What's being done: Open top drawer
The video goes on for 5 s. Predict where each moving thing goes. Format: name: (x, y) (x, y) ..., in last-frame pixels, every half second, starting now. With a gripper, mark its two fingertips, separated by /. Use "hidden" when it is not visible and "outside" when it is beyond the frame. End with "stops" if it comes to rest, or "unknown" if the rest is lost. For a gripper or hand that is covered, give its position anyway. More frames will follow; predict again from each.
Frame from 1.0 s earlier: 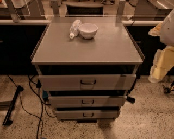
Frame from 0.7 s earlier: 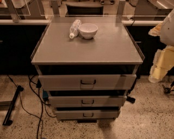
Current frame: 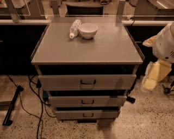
white gripper with yellow fingers: (143, 44)/(145, 90) (135, 53)/(136, 97) (124, 65)/(124, 106) (123, 68)/(123, 108) (121, 70)/(122, 109) (119, 72)/(121, 111) (118, 74)/(119, 112) (116, 75)/(118, 113) (116, 75)/(118, 112) (116, 75)/(118, 111) (115, 74)/(117, 109)

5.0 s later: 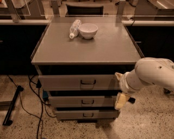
gray top drawer: (87, 82) (87, 82) (87, 82) (87, 82) (87, 82) (87, 82) (87, 82) (87, 83) (87, 84) (87, 87) (87, 89)
white gripper with yellow fingers: (115, 74)/(117, 109) (115, 72)/(116, 106) (115, 71)/(115, 102) (115, 70)/(115, 100) (114, 71)/(115, 100) (114, 71)/(115, 99) (113, 71)/(114, 99) (114, 73)/(116, 100) (115, 75)/(119, 103) (119, 79)/(125, 105) (123, 83)/(131, 107)

